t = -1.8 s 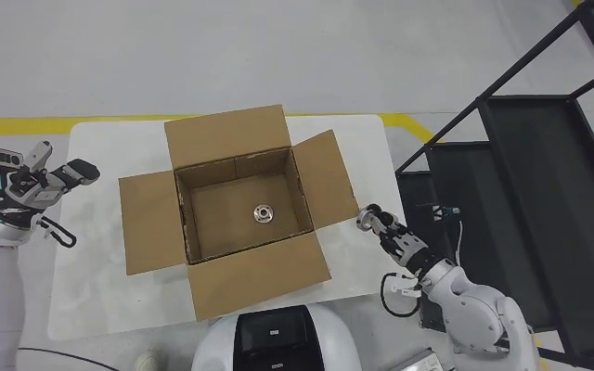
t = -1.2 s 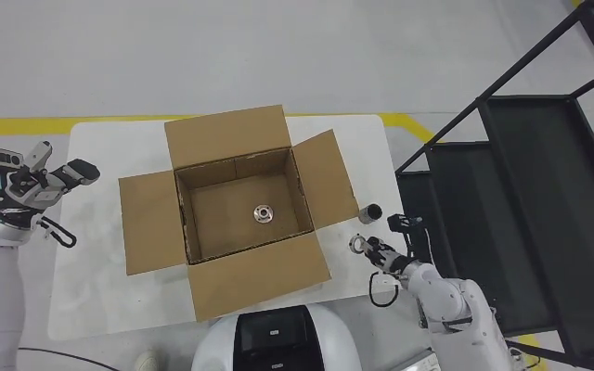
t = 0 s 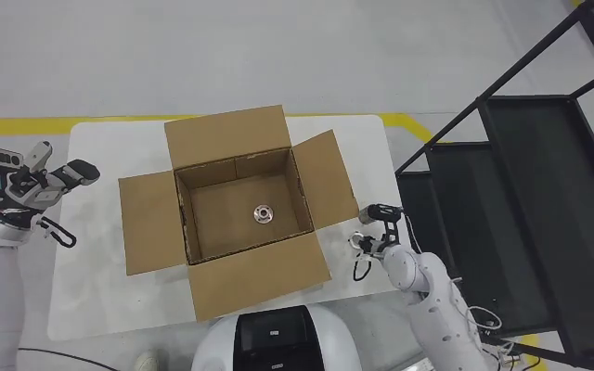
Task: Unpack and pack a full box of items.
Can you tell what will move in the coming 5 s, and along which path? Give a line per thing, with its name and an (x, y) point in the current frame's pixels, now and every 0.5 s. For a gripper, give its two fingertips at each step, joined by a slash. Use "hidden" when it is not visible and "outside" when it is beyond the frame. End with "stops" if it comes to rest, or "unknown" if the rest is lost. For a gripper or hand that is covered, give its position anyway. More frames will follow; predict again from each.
robot's right gripper: (350, 236)/(383, 242) (355, 233)/(394, 230) (294, 235)/(332, 205) (244, 225)/(284, 198) (243, 226)/(283, 199) (243, 226)/(283, 199) (243, 226)/(283, 199) (239, 217)/(279, 193) (249, 217)/(275, 202) (255, 217)/(276, 205) (258, 211)/(270, 204)

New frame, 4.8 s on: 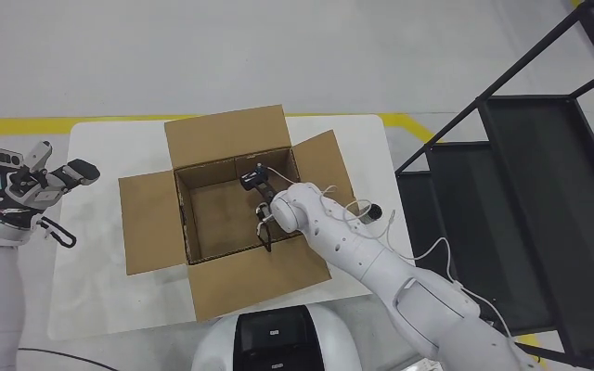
round metal flange: (265, 212) (265, 211) (255, 210) (242, 206) (242, 206) (241, 209) (275, 214) (344, 239) (369, 254) (373, 249) (376, 245)
robot's right gripper: (260, 213)/(271, 206) (262, 207)/(268, 204) (250, 206)/(256, 202) (239, 206)/(246, 201) (239, 206)/(246, 201) (239, 208)/(245, 203) (272, 215)/(279, 209) (340, 238)/(347, 236) (367, 251)/(373, 252) (376, 247)/(382, 250) (366, 235)/(391, 245)

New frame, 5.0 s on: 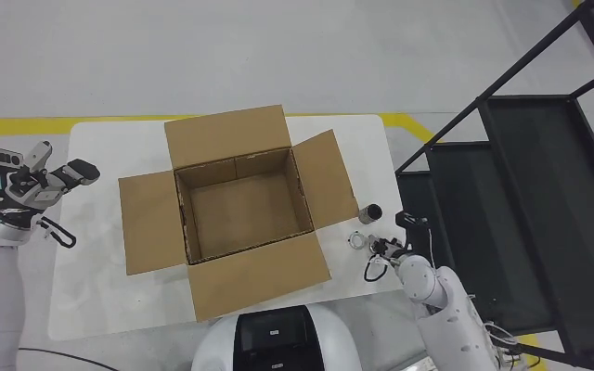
round metal flange: (376, 245) (376, 245) (377, 246) (376, 246) (379, 237) (370, 210) (344, 192) (308, 201) (271, 210) (256, 213) (256, 213)
robot's right gripper: (366, 235)/(391, 245) (372, 234)/(409, 250) (371, 239)/(388, 246) (371, 240)/(385, 246) (375, 235)/(381, 237) (385, 206)/(391, 208) (309, 193)/(315, 190) (243, 211)/(251, 206) (261, 214)/(302, 191) (374, 209)/(417, 207) (362, 233)/(396, 242)

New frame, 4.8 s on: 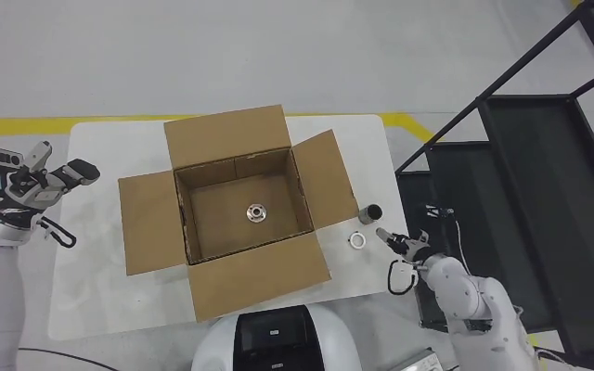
metal ring: (357, 240) (357, 240) (356, 240) (357, 235) (368, 216) (304, 196) (238, 205) (211, 222) (217, 227) stops
robot's right gripper: (374, 230)/(416, 237) (363, 234)/(380, 240) (353, 240)/(366, 244) (358, 237)/(359, 237) (380, 216)/(380, 216) (310, 193)/(310, 193) (271, 193)/(297, 184) (375, 187)/(410, 194) (366, 209)/(393, 222) (358, 209)/(380, 220) (361, 206)/(394, 224)

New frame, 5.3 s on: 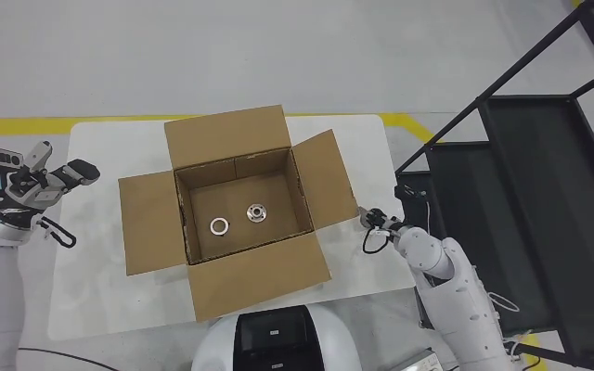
hollow metal cylinder: (370, 218) (370, 218) (370, 211) (375, 181) (307, 188) (268, 195) (265, 189) (269, 189) (277, 192) (279, 197) hidden
robot's left gripper: (95, 162)/(42, 144) (95, 162)/(42, 144) (95, 162)/(42, 144) (95, 162)/(42, 144) (95, 162)/(42, 144) (95, 162)/(42, 144) (112, 180)/(88, 159) (112, 200)/(103, 177) (127, 211)/(131, 187) (136, 185)/(106, 167) (175, 176)/(163, 165)
robot's right gripper: (356, 207)/(390, 224) (354, 208)/(389, 222) (361, 210)/(377, 216) (369, 174)/(386, 180) (279, 187)/(299, 180) (251, 202)/(270, 194) (236, 197)/(274, 184) (274, 179)/(320, 165) (331, 172)/(365, 177) (302, 194)/(328, 188) (263, 215)/(292, 203)

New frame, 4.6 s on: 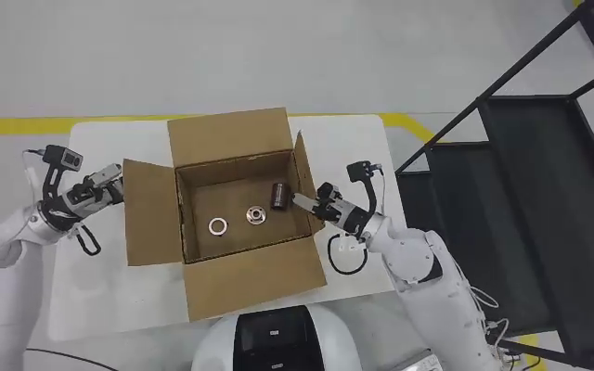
brown cardboard box: (240, 209) (242, 209) (242, 209) (242, 209) (242, 209) (239, 198) (237, 196) (237, 194) (237, 193) (239, 194) (239, 202)
robot's left gripper: (143, 183)/(115, 167) (181, 176)/(173, 166) (198, 188)/(213, 185) (198, 170)/(199, 164) (179, 160)/(169, 149) (180, 160)/(172, 149) (173, 155)/(159, 149) (161, 121)/(169, 112) (170, 135)/(190, 120) (183, 128)/(178, 108) (191, 154)/(177, 138)
robot's right gripper: (292, 198)/(320, 190) (257, 218)/(287, 205) (248, 224)/(281, 209) (300, 214)/(334, 202) (298, 261)/(322, 253) (296, 275)/(297, 258) (275, 229)/(282, 220) (260, 231)/(275, 218) (265, 231)/(281, 216) (260, 232)/(276, 217) (259, 230)/(278, 215)

